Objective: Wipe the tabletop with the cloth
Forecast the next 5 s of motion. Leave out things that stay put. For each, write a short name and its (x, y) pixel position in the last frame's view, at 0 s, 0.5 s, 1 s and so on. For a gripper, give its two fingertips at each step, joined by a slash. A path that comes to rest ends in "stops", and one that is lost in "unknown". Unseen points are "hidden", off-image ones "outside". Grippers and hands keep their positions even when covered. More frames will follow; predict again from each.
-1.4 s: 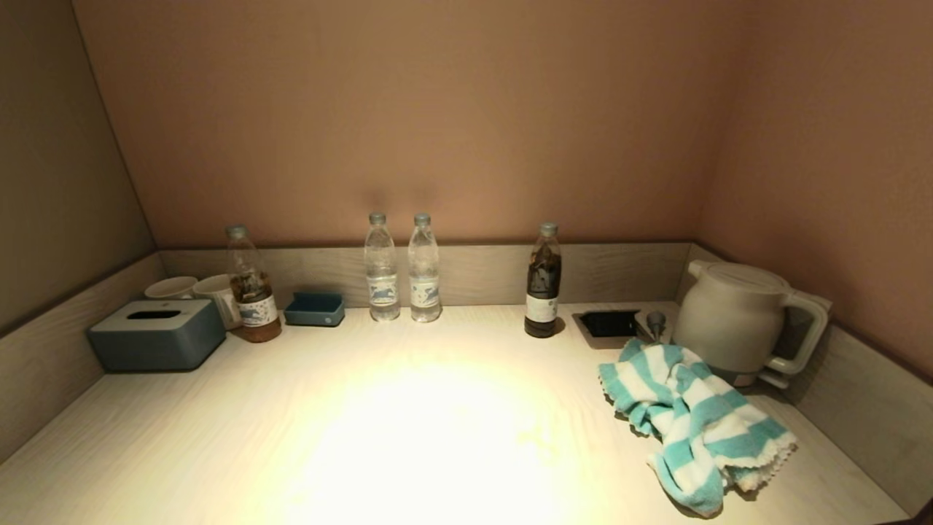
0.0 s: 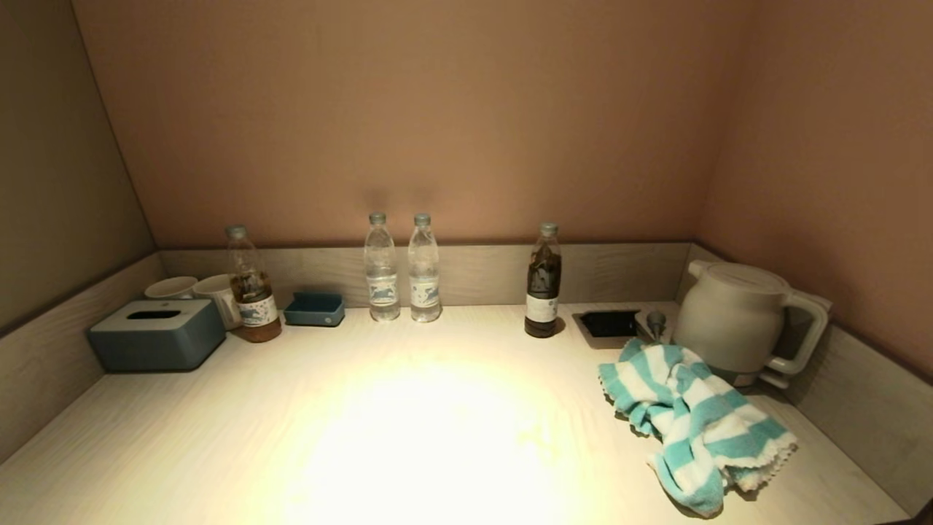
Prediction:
robot's right gripper: outside outside outside (881, 380)/(881, 380) (752, 370)/(753, 370) (748, 387)/(749, 387) (743, 408)/(744, 408) (730, 407)/(731, 407) (714, 396)/(745, 410) (690, 387)/(747, 411) (673, 381)/(737, 408)

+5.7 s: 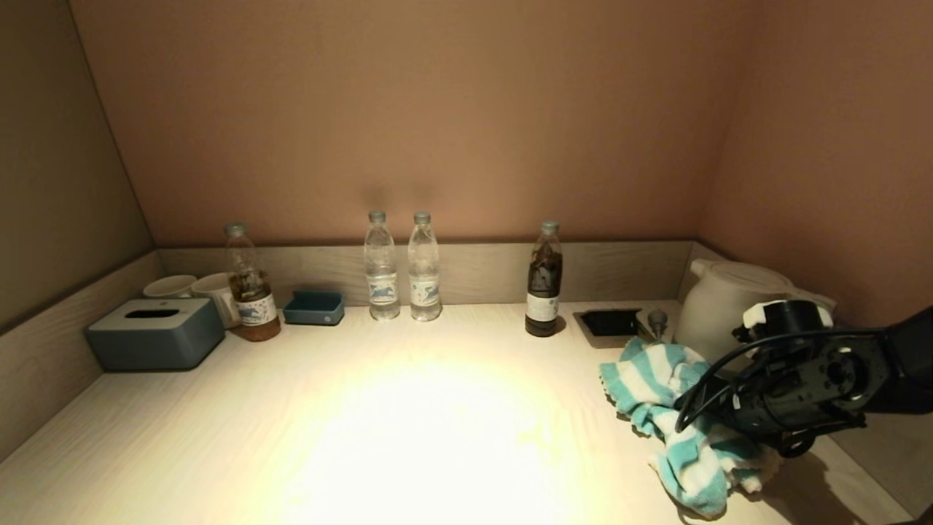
teal and white striped cloth: (691, 421) (688, 416) (688, 397) (679, 346) (698, 327) (697, 328) (672, 332) (649, 334) (627, 333) (608, 331) (602, 335)
robot's right gripper: (668, 399)/(719, 422) (696, 401)/(699, 402) (695, 362)/(698, 363) (698, 305)/(701, 306) (720, 276)/(723, 277) (721, 278)/(724, 279) (698, 280)/(701, 281) (659, 279)/(662, 280) (642, 278)/(645, 279) (620, 282)/(623, 283) (613, 286)/(615, 287)

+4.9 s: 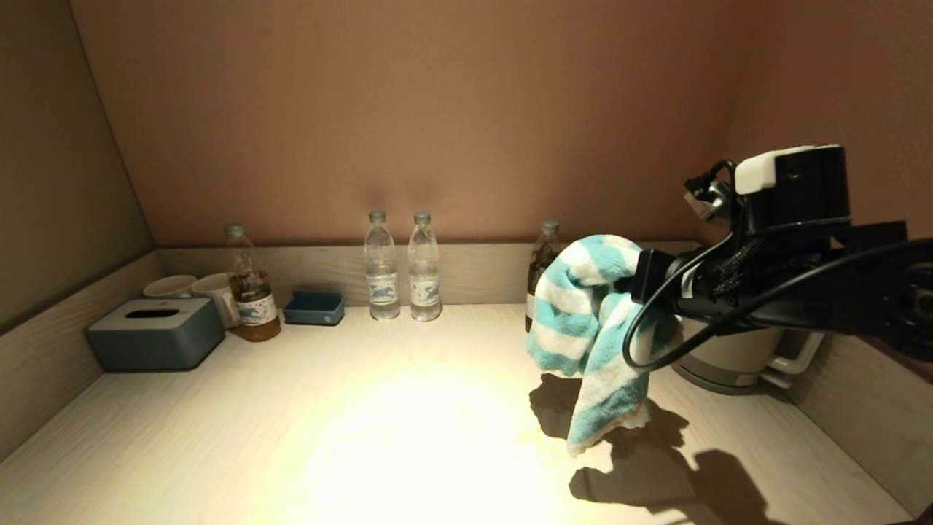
teal and white striped cloth: (599, 328) (608, 354) (602, 372) (593, 383) (589, 393) (585, 398) (578, 402) (564, 408) (542, 411) (514, 413) (482, 415)
robot's right gripper: (613, 282)/(616, 282) (619, 307)/(621, 308) (612, 327)/(614, 328) (602, 345)/(604, 345) (599, 373)/(601, 374) (584, 389)/(586, 389) (574, 393)/(576, 393) (558, 397)/(560, 397) (528, 396)/(531, 395) (495, 392)/(497, 392) (458, 410)/(460, 409)

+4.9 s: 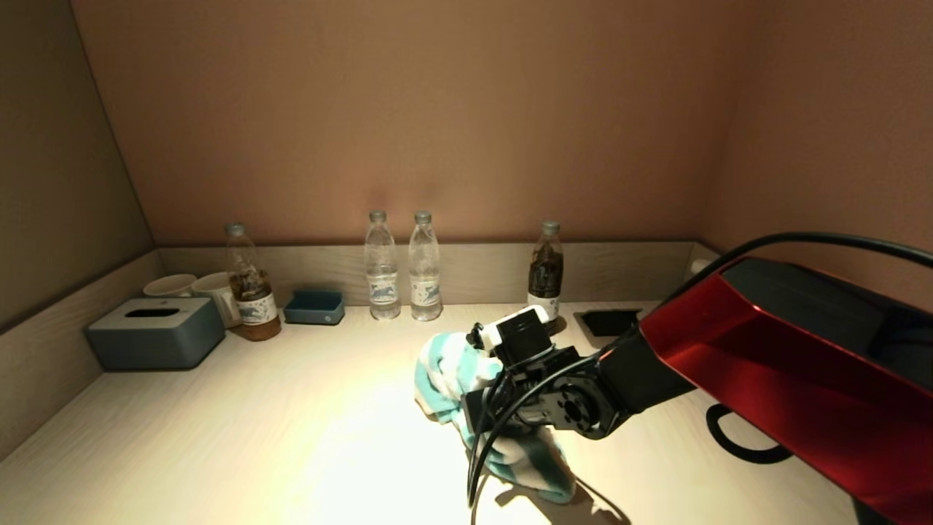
teal and white striped cloth: (488, 414) (445, 420) (412, 425) (372, 441) (346, 464) (339, 478) (364, 475) (416, 455) (454, 438) (494, 421) (528, 408)
robot's right gripper: (464, 407)/(467, 406) (421, 416)/(423, 414) (387, 427)/(389, 425) (353, 452)/(355, 450) (337, 482)/(339, 479) (346, 511)/(349, 508) (396, 476)/(398, 474) (448, 455)/(450, 453) (479, 437)/(482, 435) (517, 411)/(520, 410) (543, 396)/(545, 395)

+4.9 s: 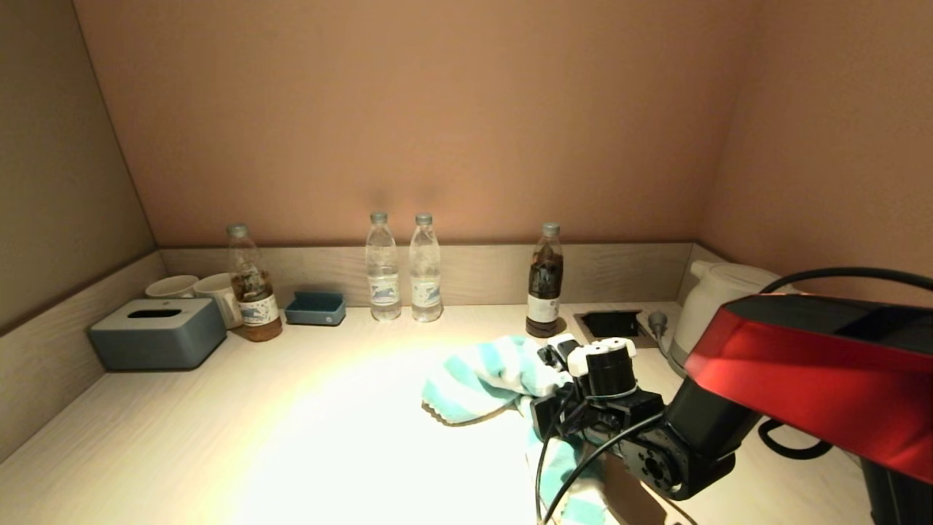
teal and white striped cloth: (525, 410) (552, 399) (565, 387) (568, 373) (569, 362) (554, 364) (520, 367) (466, 365) (419, 387) (373, 414) (352, 435)
robot's right gripper: (540, 399)/(543, 398) (565, 379)/(567, 379) (582, 362)/(584, 361) (587, 338)/(590, 338) (587, 323)/(589, 323) (576, 341)/(578, 341) (528, 352)/(530, 352) (482, 353)/(484, 352) (405, 377)/(407, 376) (350, 416)/(353, 414) (345, 439)/(348, 437)

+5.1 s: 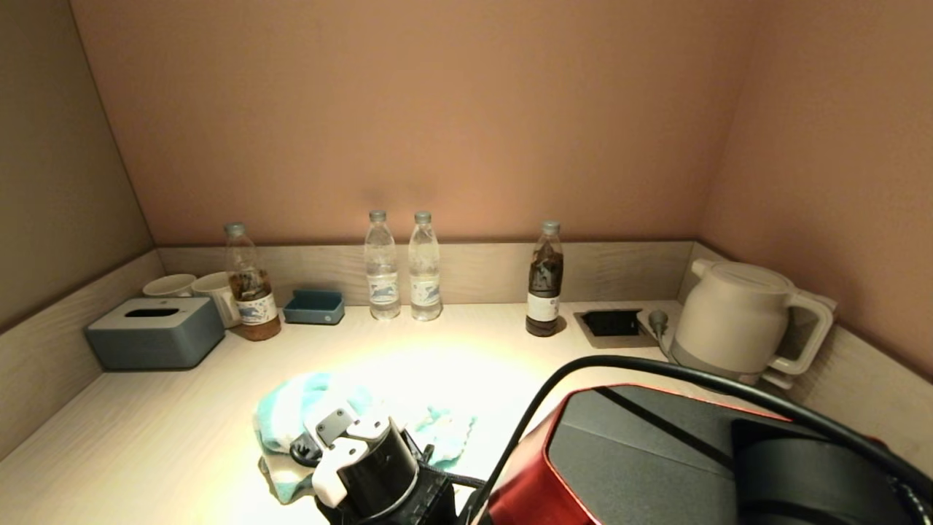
teal and white striped cloth: (350, 437) (366, 450) (415, 430) (466, 407) (507, 396) (547, 386) (590, 377) (651, 372) (712, 366) (764, 367) (779, 393)
robot's right gripper: (350, 444)/(352, 441) (404, 461)/(406, 459) (468, 426)/(470, 424) (510, 394)/(512, 393) (572, 380)/(574, 379) (600, 375)/(603, 374) (628, 360)/(631, 360) (678, 325)/(681, 325) (771, 313)/(775, 313) (805, 322)/(810, 322) (824, 346)/(829, 347)

